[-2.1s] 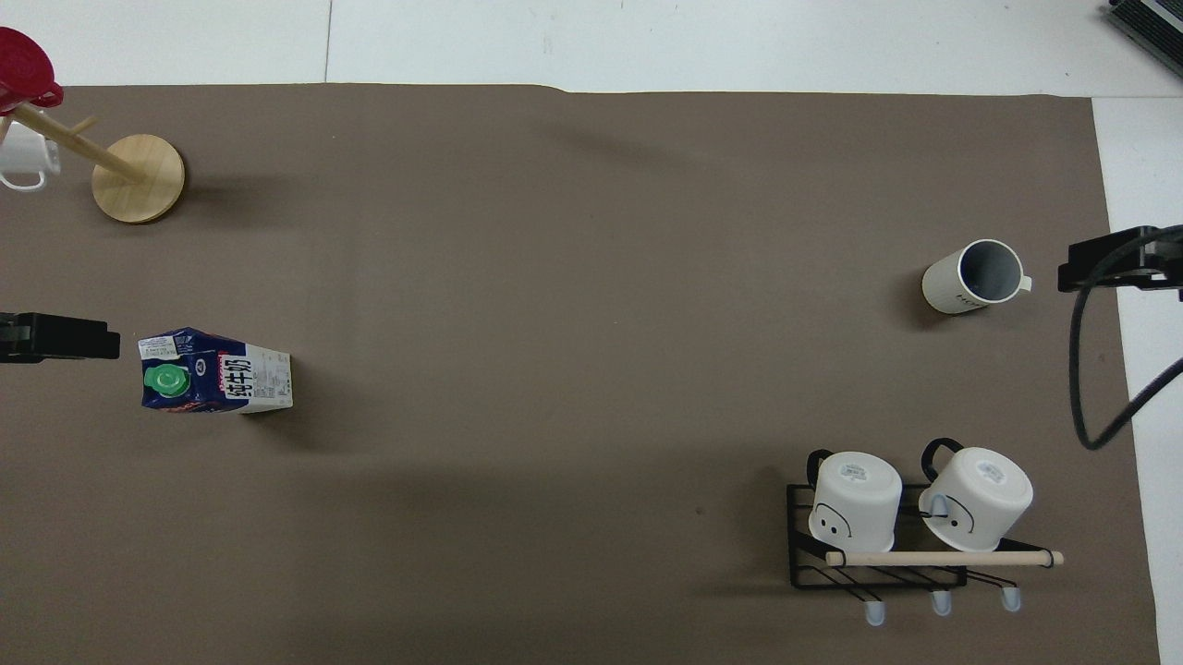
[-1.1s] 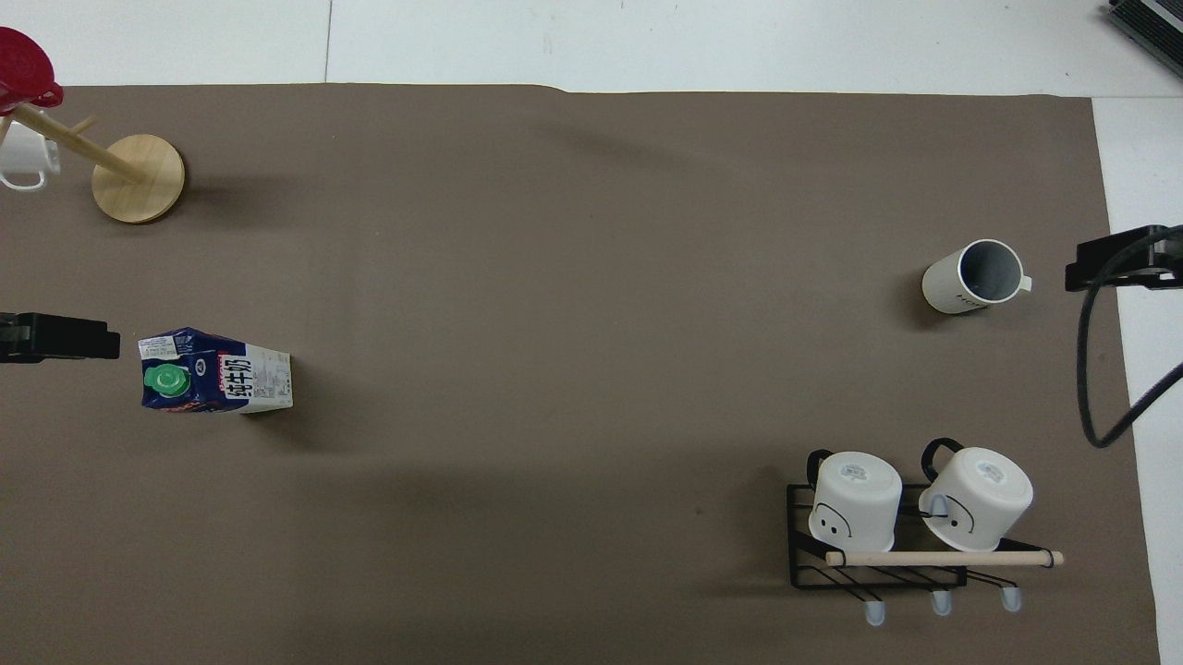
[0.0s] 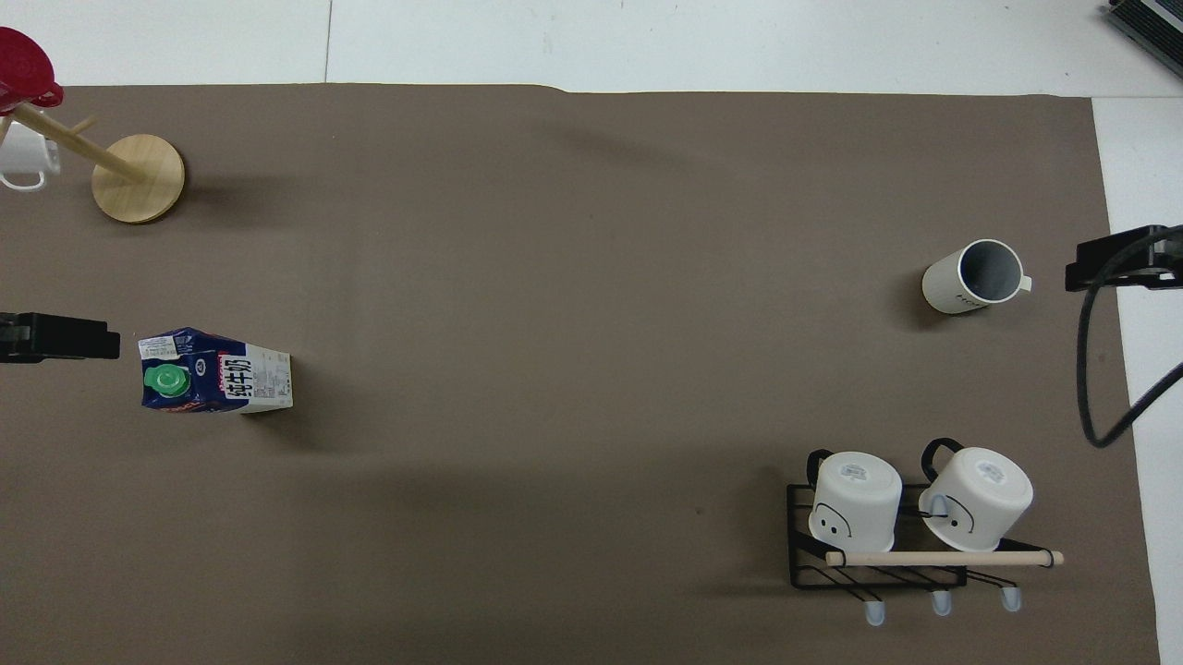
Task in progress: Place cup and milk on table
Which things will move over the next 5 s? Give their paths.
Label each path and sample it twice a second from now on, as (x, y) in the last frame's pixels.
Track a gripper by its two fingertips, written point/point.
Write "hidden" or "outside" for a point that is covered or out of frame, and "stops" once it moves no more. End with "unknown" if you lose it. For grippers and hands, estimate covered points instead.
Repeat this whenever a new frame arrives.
robot's left gripper: (105, 343)/outside (105, 343)/outside (105, 343)/outside (105, 343)/outside (105, 343)/outside (105, 343)/outside (105, 343)/outside (105, 343)/outside (105, 343)/outside (111, 344)/(5, 346) (149, 349)/(52, 351)
robot's right gripper: outside/(1092, 274) outside/(1091, 275) outside/(1091, 275) outside/(1090, 275) outside/(1079, 252) (1109, 208)/(1010, 201) (1045, 188)/(959, 182) (1009, 187)/(930, 182) (995, 193)/(918, 188) (987, 202)/(912, 198) (986, 234)/(913, 228)

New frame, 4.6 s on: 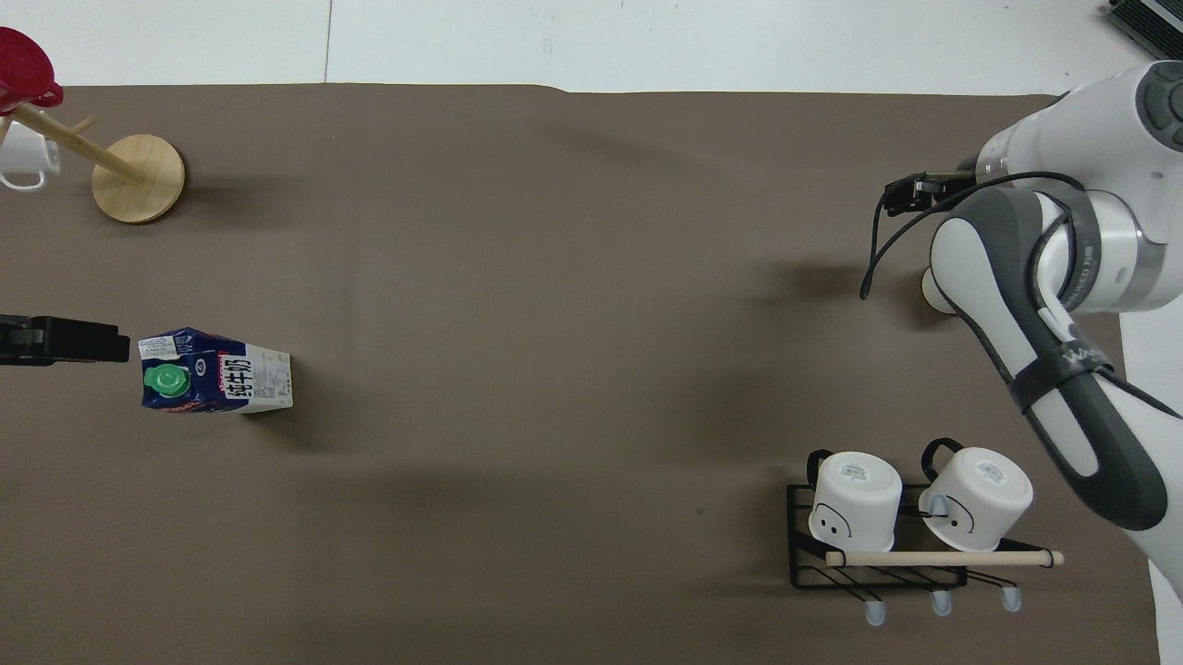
white cup with grey interior: (974, 277) (974, 277) (974, 277) (965, 273) (903, 264) (813, 260) (746, 273) hidden hidden hidden hidden
blue milk carton with green cap: (216, 371) (216, 371) (216, 371) (216, 371) (215, 370) (214, 369) (205, 365) (164, 345) (154, 335) (219, 333) (260, 334)
robot's left gripper: (115, 346)/(9, 348) (172, 348)/(80, 350) (202, 349)/(117, 350) (216, 366)/(136, 362) (206, 365)/(157, 363) (202, 365)/(161, 362) (169, 348)/(129, 347) (127, 334)/(85, 335) (134, 326)/(92, 328) (204, 325)/(162, 327) (244, 328)/(203, 330)
robot's right gripper: (983, 209)/(908, 205) (999, 245)/(926, 238) (993, 262)/(931, 254) (957, 256)/(951, 255) (904, 242)/(901, 241) (775, 250)/(772, 250) (694, 273)/(691, 273) (603, 336)/(600, 336) (550, 362)/(547, 362) (561, 366)/(558, 366) (572, 367)/(550, 363)

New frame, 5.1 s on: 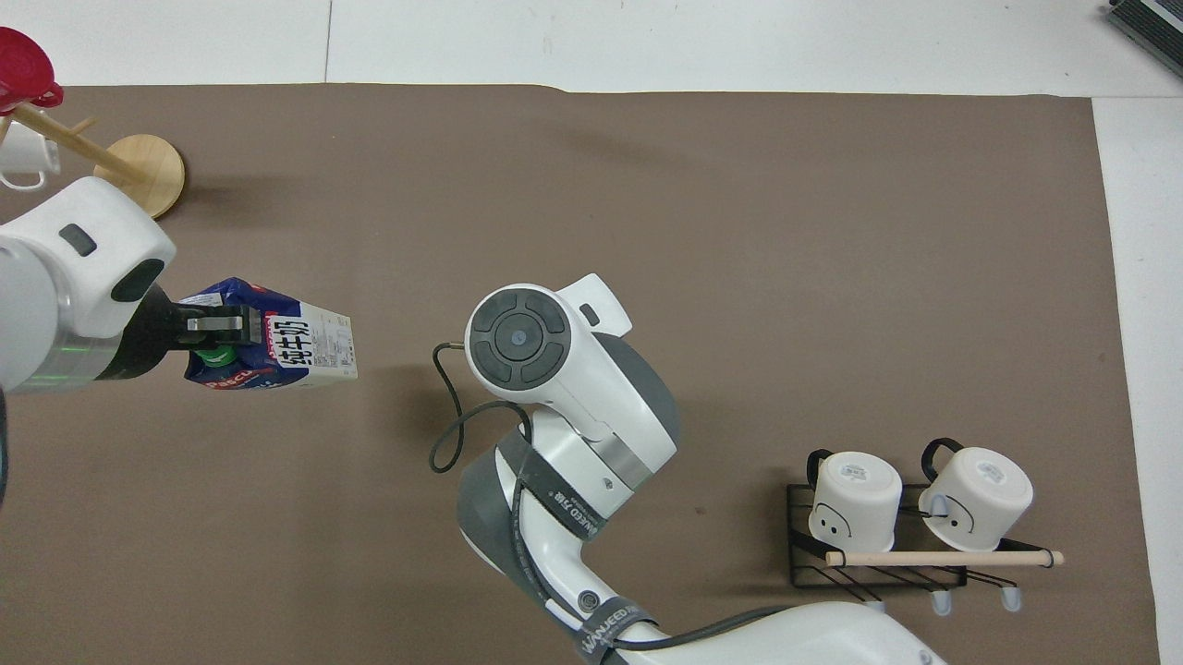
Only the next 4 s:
blue milk carton with green cap: (268, 334) (294, 338) (399, 353) (455, 365) (455, 371) stops
robot's left gripper: (251, 328)/(210, 331) (310, 335)/(270, 338) (391, 346)/(352, 350) (459, 355)/(423, 358) (453, 363)/(418, 365) (458, 363)/(425, 366) (470, 347)/(388, 353) (340, 334)/(245, 333) (190, 352)/(88, 348)
robot's right gripper: (578, 367)/(540, 360) (621, 325)/(544, 305) (790, 267)/(701, 240) (1020, 276)/(914, 258) (1070, 297)/(957, 280) (1156, 318)/(1036, 305) (1164, 314)/(1042, 301) stops

